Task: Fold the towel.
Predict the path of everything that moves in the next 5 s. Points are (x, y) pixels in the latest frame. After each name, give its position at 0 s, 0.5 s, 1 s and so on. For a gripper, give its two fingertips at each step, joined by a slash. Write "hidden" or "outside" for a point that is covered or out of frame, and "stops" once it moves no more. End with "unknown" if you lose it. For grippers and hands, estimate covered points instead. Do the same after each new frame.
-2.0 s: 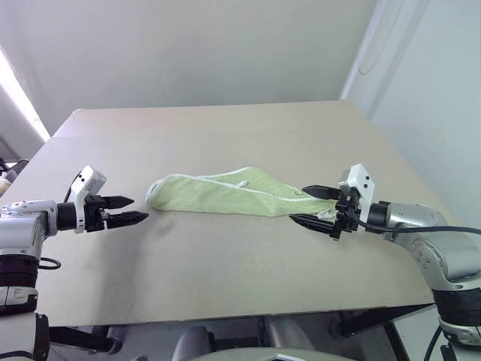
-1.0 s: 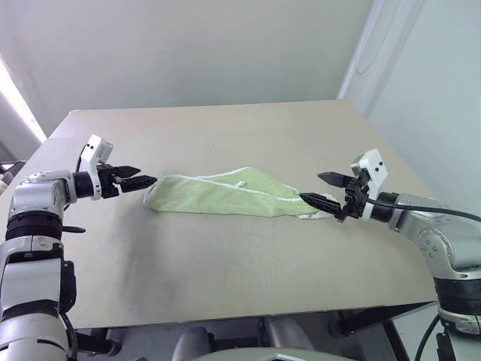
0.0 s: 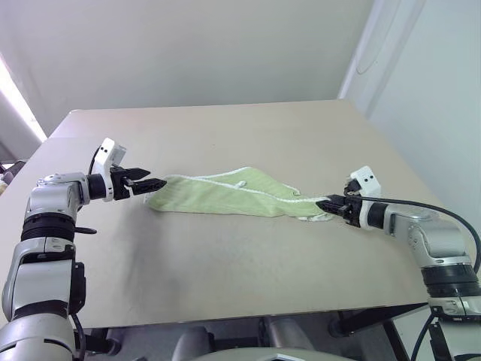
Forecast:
light green towel: (238, 194) (237, 196) (236, 197) (235, 198) (235, 192) (236, 180) (259, 122) (246, 170) (237, 199) (231, 219) (230, 221)
left gripper: (150, 172)/(167, 182) (167, 177)/(177, 184) (183, 182)/(188, 186) (182, 182)/(183, 184) (167, 165)/(168, 166) (156, 143)/(158, 144) (168, 87)/(170, 89) (163, 147)/(165, 150) (153, 182)/(154, 184) (137, 210)/(138, 212) (137, 211)/(138, 213)
right gripper: (323, 197)/(316, 203) (315, 207)/(309, 213) (306, 217)/(302, 223) (305, 220)/(302, 225) (309, 202)/(305, 208) (320, 163)/(313, 168) (359, 86)/(356, 89) (332, 150)/(326, 153) (327, 185)/(321, 189) (326, 222)/(321, 228) (320, 219)/(316, 224)

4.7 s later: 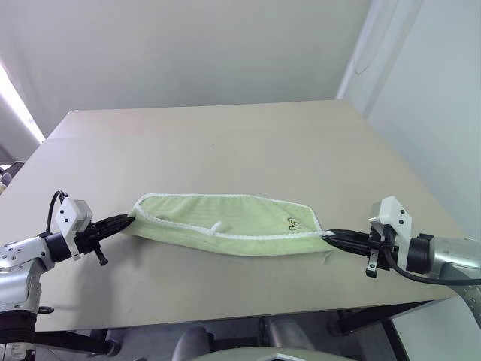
light green towel: (229, 224) (230, 220) (231, 215) (230, 214) (228, 214) (226, 214) (223, 215) (223, 215) (240, 215) (262, 214) (265, 213)
left gripper: (134, 216)/(135, 218) (139, 208)/(141, 210) (144, 201)/(146, 202) (144, 191)/(155, 198) (132, 183)/(151, 193) (160, 188)/(173, 201) (198, 195)/(203, 214) (214, 198)/(216, 219) (214, 194)/(217, 215) (210, 191)/(214, 210) (208, 191)/(213, 209)
right gripper: (325, 231)/(321, 237) (317, 211)/(313, 215) (309, 191)/(305, 194) (304, 195)/(298, 199) (314, 184)/(300, 191) (311, 204)/(298, 203) (302, 231)/(294, 220) (309, 238)/(302, 220) (333, 225)/(328, 212) (352, 209)/(350, 205) (327, 202)/(324, 199)

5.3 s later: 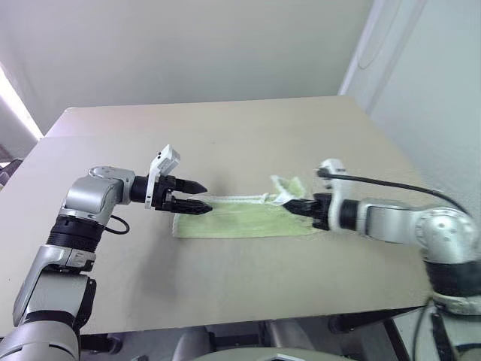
light green towel: (256, 212) (248, 212) (247, 212) (247, 212) (247, 212) (247, 212) (247, 212) (247, 212) (243, 211) (242, 205) (260, 205)
left gripper: (207, 190)/(213, 208) (205, 189)/(211, 207) (205, 188)/(211, 206) (198, 190)/(205, 206) (181, 197)/(189, 208) (177, 215)/(183, 211) (184, 218)/(194, 209) (189, 216)/(193, 215) (180, 217)/(182, 216) (184, 187)/(186, 185) (247, 190)/(249, 189)
right gripper: (285, 207)/(282, 205) (277, 219)/(274, 217) (265, 212)/(256, 216) (270, 201)/(259, 207) (287, 194)/(275, 201) (284, 196)/(272, 205) (292, 196)/(281, 209) (300, 200)/(289, 214) (301, 214)/(292, 230) (302, 216)/(294, 233) (299, 214)/(290, 230)

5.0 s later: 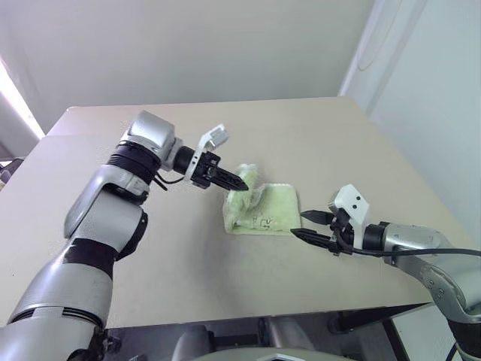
light green towel: (260, 205) (268, 208) (271, 208) (268, 208) (274, 209) (268, 211) (266, 213) stops
left gripper: (247, 190)/(249, 189) (285, 207)/(287, 206) (303, 204)/(306, 202) (269, 156)/(275, 155) (240, 178)/(250, 195) (256, 196)/(265, 220) (253, 201)/(260, 225) (241, 196)/(242, 221) (213, 182)/(210, 210) (209, 187)/(206, 215) (205, 192)/(203, 220)
right gripper: (299, 214)/(290, 230) (307, 220)/(296, 235) (310, 223)/(298, 238) (307, 199)/(294, 214) (276, 178)/(263, 188) (277, 201)/(265, 210) (280, 201)/(267, 213) (291, 190)/(274, 210) (272, 209)/(265, 241) (273, 209)/(266, 234) (274, 210)/(267, 227)

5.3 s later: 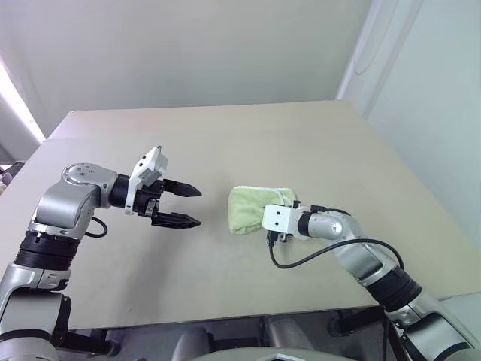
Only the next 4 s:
light green towel: (263, 211) (283, 190) (309, 163) (336, 137) (336, 151) (328, 171) (323, 183) stops
left gripper: (202, 195)/(201, 223) (204, 185)/(206, 212) (207, 174)/(213, 199) (210, 163)/(219, 187) (209, 164)/(218, 188) (208, 164)/(217, 188) (207, 163)/(216, 186) (204, 160)/(215, 182) (201, 160)/(212, 181)
right gripper: (275, 210)/(268, 223) (291, 190)/(286, 198) (314, 166)/(310, 172) (337, 142)/(334, 147) (345, 141)/(335, 148) (348, 144)/(328, 153) (339, 152)/(316, 164) (327, 163)/(309, 175) (351, 156)/(325, 161)

